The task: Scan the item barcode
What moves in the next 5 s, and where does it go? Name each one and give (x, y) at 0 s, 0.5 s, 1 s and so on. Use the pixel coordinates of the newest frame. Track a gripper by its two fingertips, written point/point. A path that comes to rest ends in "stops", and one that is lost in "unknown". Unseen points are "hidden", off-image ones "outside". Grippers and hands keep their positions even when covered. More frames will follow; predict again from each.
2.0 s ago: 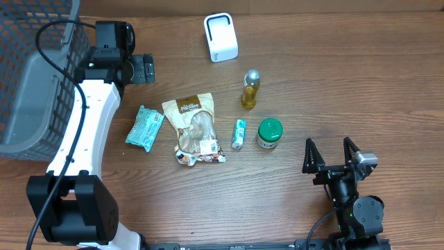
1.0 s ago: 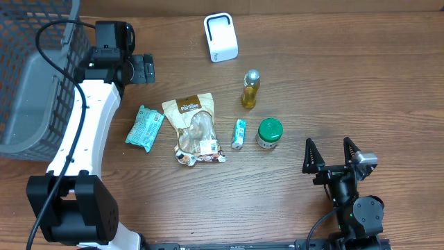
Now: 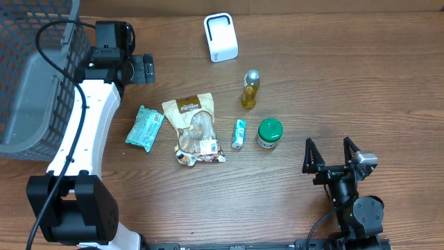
robot's right gripper: (310, 140)/(344, 139) (310, 140)/(344, 139) (310, 140)/(344, 139) (310, 140)/(344, 139) (307, 143)/(340, 141) (332, 131)/(371, 133) (307, 99)/(344, 105) (264, 105)/(291, 112) (269, 107)/(296, 121) (262, 115)/(292, 130) (262, 118)/(292, 133)

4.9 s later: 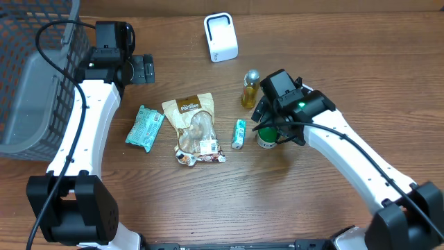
robot's right gripper: (263, 115)/(293, 131) (260, 128)/(288, 141) (260, 130)/(288, 143) (259, 129)/(287, 142) (257, 127)/(284, 139) (256, 124)/(285, 137) (256, 124)/(285, 136) (258, 129)/(285, 140) (258, 130)/(283, 141) (264, 136)/(284, 144) (259, 130)/(282, 140)

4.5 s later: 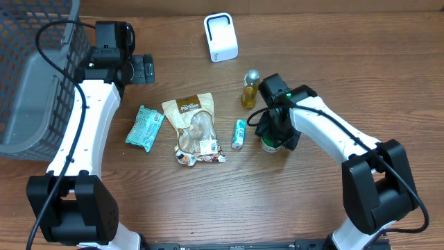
bottle of yellow liquid: (250, 90) (250, 90) (250, 90) (250, 90) (250, 90) (253, 91) (254, 92) (255, 91) (255, 93) (253, 89) (247, 99)
robot's right gripper: (264, 136)/(284, 144) (259, 130)/(282, 140) (261, 131)/(287, 141) (253, 86)/(286, 96) (243, 73)/(275, 79) (248, 87)/(267, 90) (252, 89)/(264, 91) (249, 86)/(266, 89) (253, 87)/(263, 89) (261, 75)/(266, 80) (256, 90)/(260, 93)

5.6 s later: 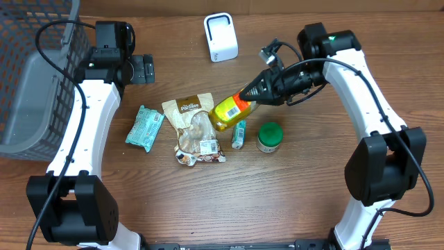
bottle of yellow liquid: (234, 109) (229, 111) (225, 113) (224, 113) (221, 114) (225, 114) (228, 115) (232, 88) (231, 54) hidden hidden
robot's right gripper: (243, 98)/(246, 100) (234, 102)/(238, 103) (234, 102)/(238, 103) (233, 100)/(237, 102) (229, 103)/(232, 104) (226, 105)/(230, 105) (232, 105)/(238, 105) (238, 86)/(247, 87) (222, 29)/(233, 24) (220, 21)/(229, 13) (216, 21)/(221, 13)

